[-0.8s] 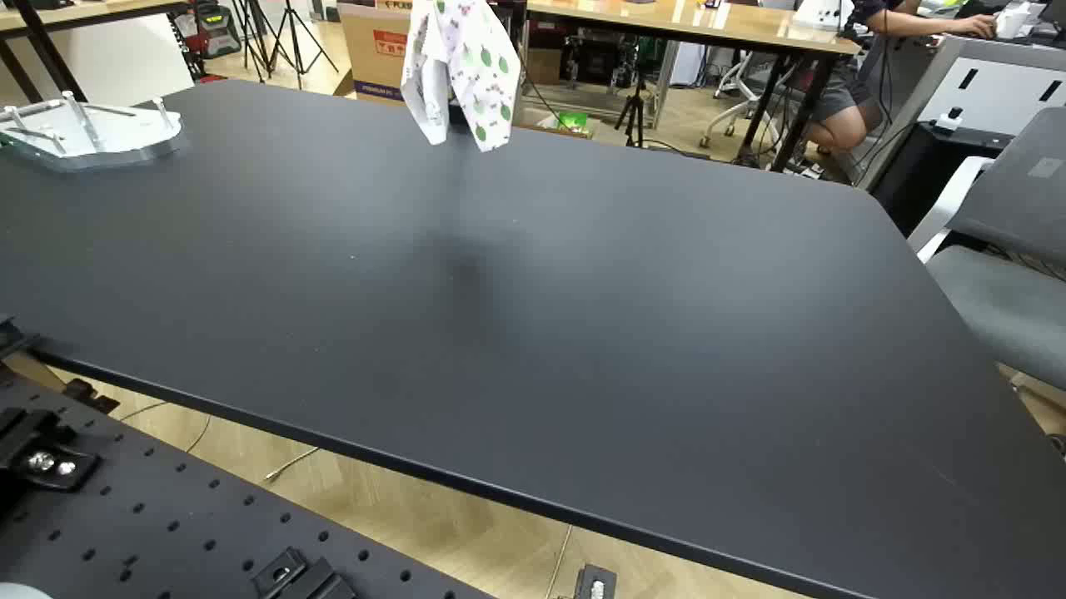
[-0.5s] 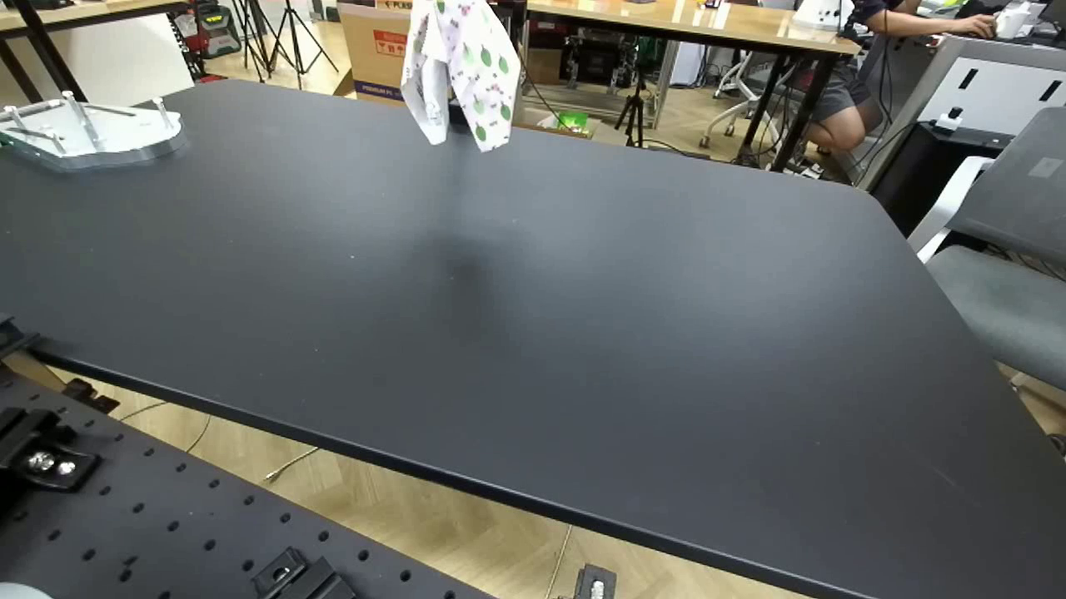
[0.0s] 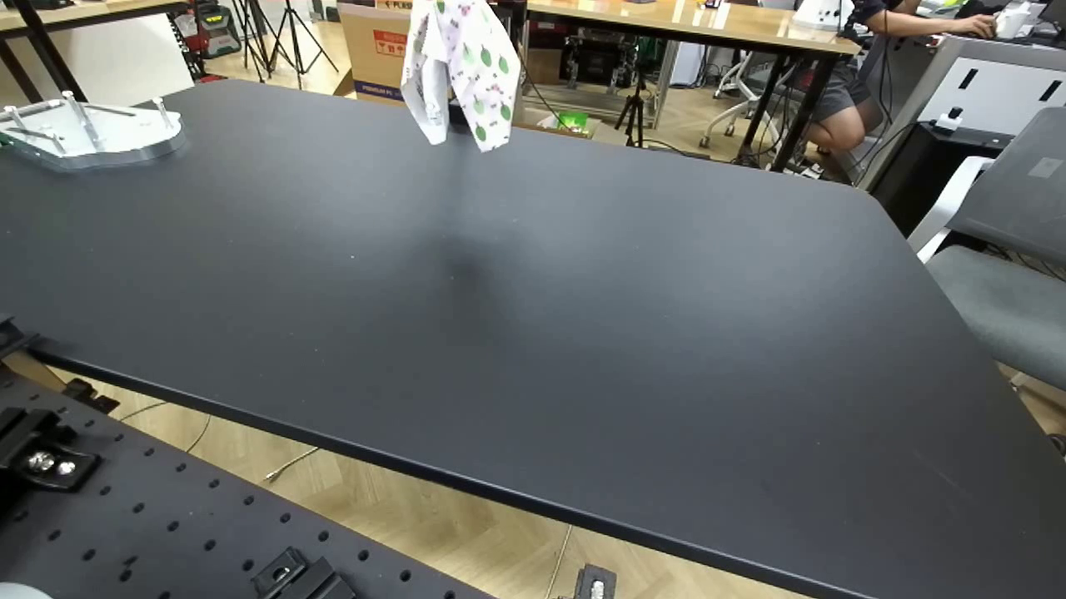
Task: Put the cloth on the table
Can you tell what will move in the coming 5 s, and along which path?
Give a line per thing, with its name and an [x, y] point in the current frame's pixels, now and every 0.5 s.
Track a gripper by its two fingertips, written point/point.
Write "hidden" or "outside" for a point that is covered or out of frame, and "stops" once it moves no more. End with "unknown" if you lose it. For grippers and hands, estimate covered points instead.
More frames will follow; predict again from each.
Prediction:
white cloth with green and purple print: [461, 58] [461, 58] [461, 58] [461, 58] [461, 58] [461, 58] [461, 58] [461, 58] [458, 55] [439, 34] [462, 32]

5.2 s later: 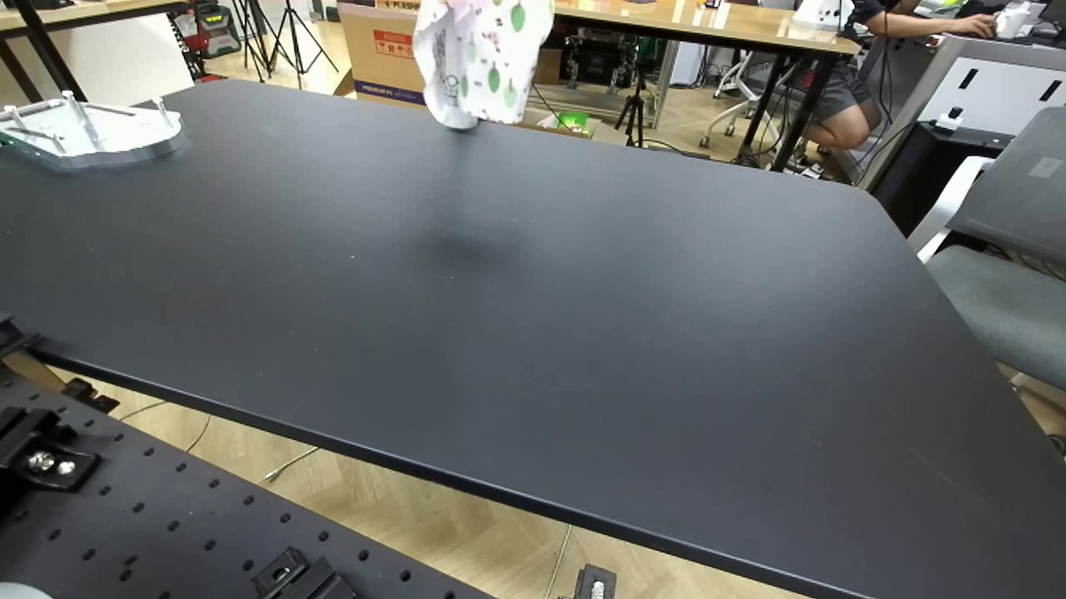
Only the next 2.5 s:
white cloth with green and purple print: [481, 37] [506, 67] [530, 97] [553, 133] [569, 193] [585, 252]
robot gripper: outside outside outside [538, 5]/[554, 6] [528, 4]/[569, 9] [519, 4]/[583, 12]

